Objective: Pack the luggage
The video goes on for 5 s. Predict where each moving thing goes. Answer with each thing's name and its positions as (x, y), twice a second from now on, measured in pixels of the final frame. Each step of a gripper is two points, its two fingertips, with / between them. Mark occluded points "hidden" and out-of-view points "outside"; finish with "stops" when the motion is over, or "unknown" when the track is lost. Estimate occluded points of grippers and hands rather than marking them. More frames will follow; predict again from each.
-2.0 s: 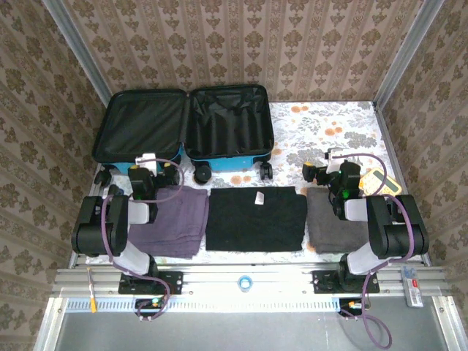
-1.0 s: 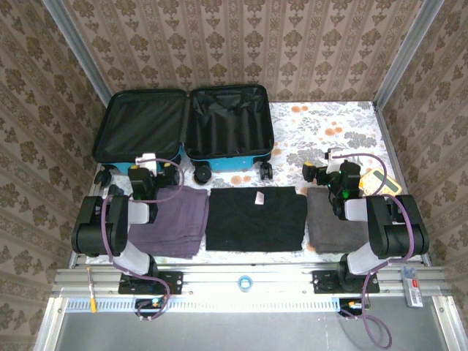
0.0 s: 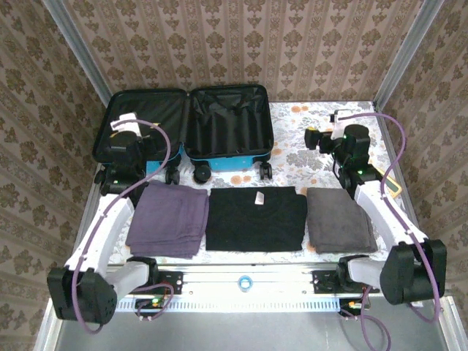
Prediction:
black folded shirt: (255, 219) (255, 219) (255, 219) (255, 219) (255, 218) (254, 216) (253, 214) (252, 210) (251, 206) (250, 201) (238, 156)
robot's left gripper: (123, 134)/(153, 127) (181, 187)/(208, 184) (200, 224)/(227, 223) (208, 219)/(235, 217) (216, 218)/(241, 217) (227, 211)/(251, 209) (217, 203)/(242, 202) (217, 210)/(241, 210) (230, 209)/(235, 210) (230, 196)/(232, 196) (221, 154)/(223, 154)
robot's right gripper: (311, 129)/(339, 127) (279, 172)/(304, 173) (274, 209)/(300, 211) (274, 214)/(300, 216) (273, 217)/(299, 219) (266, 207)/(290, 211) (269, 204)/(293, 208) (269, 209)/(293, 211) (272, 207)/(275, 207) (272, 195)/(274, 195) (266, 154)/(269, 154)

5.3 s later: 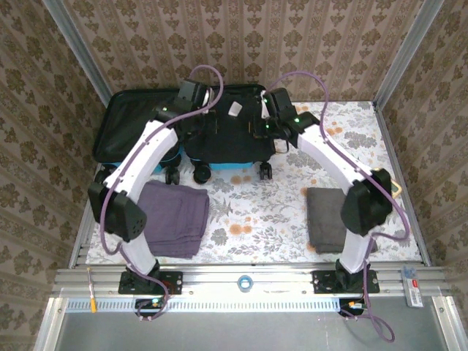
purple folded garment: (169, 220) (169, 220) (169, 220) (169, 220) (169, 220) (182, 220) (209, 218) (227, 216) stops
robot's left gripper: (211, 125)/(213, 125) (205, 115)/(206, 114) (192, 109)/(206, 107) (179, 116)/(195, 115) (173, 189)/(193, 188) (190, 222)/(207, 221) (244, 209)/(259, 210) (235, 196)/(252, 197) (189, 216)/(207, 212) (188, 224)/(205, 219) (195, 223)/(210, 217)
robot's right gripper: (254, 126)/(256, 126) (245, 112)/(247, 112) (245, 107)/(260, 110) (247, 105)/(264, 108) (260, 131)/(279, 133) (260, 166)/(278, 167) (258, 191)/(276, 193) (260, 191)/(278, 194) (252, 200)/(270, 201) (245, 203)/(263, 202) (242, 206)/(257, 206)

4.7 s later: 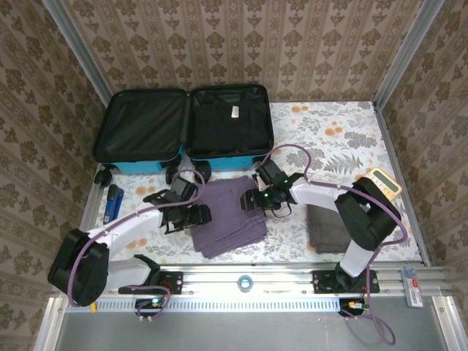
purple folded garment: (227, 216) (229, 216) (230, 204) (231, 193) (231, 164) (228, 131) (226, 120) stops
robot's left gripper: (190, 224)/(207, 219) (197, 221)/(211, 216) (205, 218)/(205, 218) (209, 201)/(211, 200) (209, 158)/(211, 157) (209, 125)/(210, 124) (209, 109)/(210, 108) (202, 108)/(212, 104) (196, 107)/(208, 104) (207, 109)/(220, 108) (227, 147)/(240, 148)
robot's right gripper: (244, 206)/(260, 205) (241, 207)/(254, 207) (243, 208)/(246, 208) (243, 194)/(246, 194) (245, 153)/(248, 153) (242, 124)/(245, 124) (240, 109)/(242, 109) (238, 110)/(249, 114) (246, 102)/(259, 107) (256, 108)/(272, 112) (287, 153)/(305, 157)

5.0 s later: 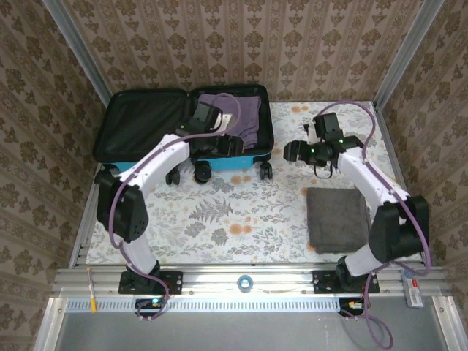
gray folded towel: (340, 220) (340, 220) (340, 220) (339, 220) (311, 215) (293, 213) (278, 212) (270, 211) (269, 210) (266, 209) (261, 210)
robot's left gripper: (226, 147)/(240, 148) (218, 146)/(232, 147) (217, 148)/(231, 148) (214, 150)/(229, 150) (212, 151)/(226, 151) (208, 163)/(222, 163) (217, 198)/(231, 196) (235, 209)/(248, 206) (239, 207)/(252, 204) (232, 199)/(245, 196) (237, 200)/(244, 198)
robot's right gripper: (287, 154)/(306, 157) (303, 187)/(327, 194) (305, 196)/(330, 203) (300, 209)/(321, 213) (284, 209)/(294, 210) (238, 204)/(251, 206) (264, 186)/(285, 187) (279, 199)/(301, 201) (278, 201)/(299, 204) (273, 201)/(291, 204) (268, 202)/(277, 204)

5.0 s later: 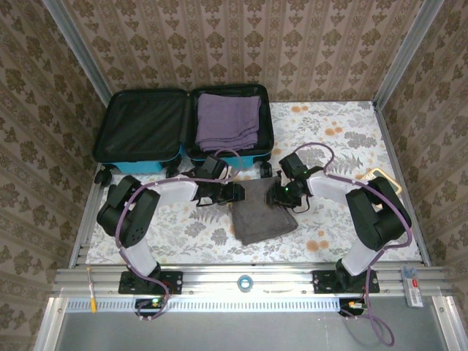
gray folded towel: (261, 210) (255, 211) (251, 188) (234, 150) (228, 129) (227, 122) stops
robot's left gripper: (237, 200)/(244, 198) (239, 198)/(240, 198) (235, 176)/(236, 176) (221, 138)/(222, 137) (214, 115)/(215, 115) (211, 110)/(212, 110) (199, 111)/(207, 108) (206, 100)/(215, 98) (215, 120)/(224, 118) (220, 125)/(229, 122) (219, 125)/(228, 123)
robot's right gripper: (269, 202)/(278, 204) (265, 203)/(267, 203) (258, 181)/(260, 181) (243, 146)/(245, 146) (237, 120)/(239, 121) (236, 115)/(238, 116) (237, 112)/(247, 116) (238, 95)/(248, 98) (233, 91)/(238, 93) (233, 100)/(236, 102) (233, 99)/(238, 102)

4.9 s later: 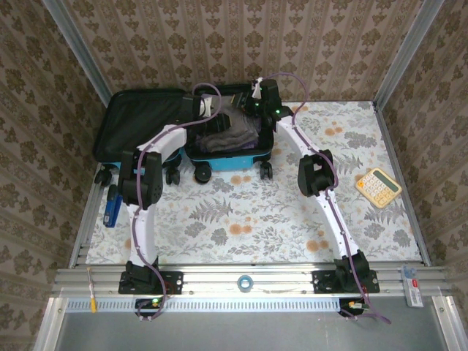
purple folded garment: (228, 122) (228, 122) (228, 122) (228, 122) (228, 122) (228, 122) (229, 122) (231, 124) (234, 129) (237, 133) (242, 135)
gray folded towel: (228, 124) (228, 123) (227, 123) (227, 123) (227, 123) (227, 123) (228, 122) (229, 124) (232, 130) (235, 134) (238, 136)
blue hard-shell suitcase: (184, 130) (184, 130) (184, 130) (184, 130) (184, 130) (184, 130) (185, 130) (187, 130) (189, 131) (194, 131) (208, 125)
robot's left gripper: (220, 125)/(229, 123) (187, 103)/(201, 101) (121, 143)/(136, 135) (90, 161)/(102, 150) (91, 158)/(99, 150) (96, 161)/(102, 156) (99, 159)/(100, 158) (99, 157)/(100, 156) (99, 148)/(100, 148) (101, 138)/(101, 138) (143, 108)/(144, 108)
robot's right gripper: (233, 100)/(237, 103) (233, 90)/(241, 93) (248, 89)/(260, 91) (260, 103)/(274, 104) (264, 113)/(277, 115) (266, 115)/(279, 117) (268, 122)/(278, 124) (268, 125)/(270, 126) (273, 131)/(274, 131) (276, 140)/(277, 140) (280, 143)/(280, 143)

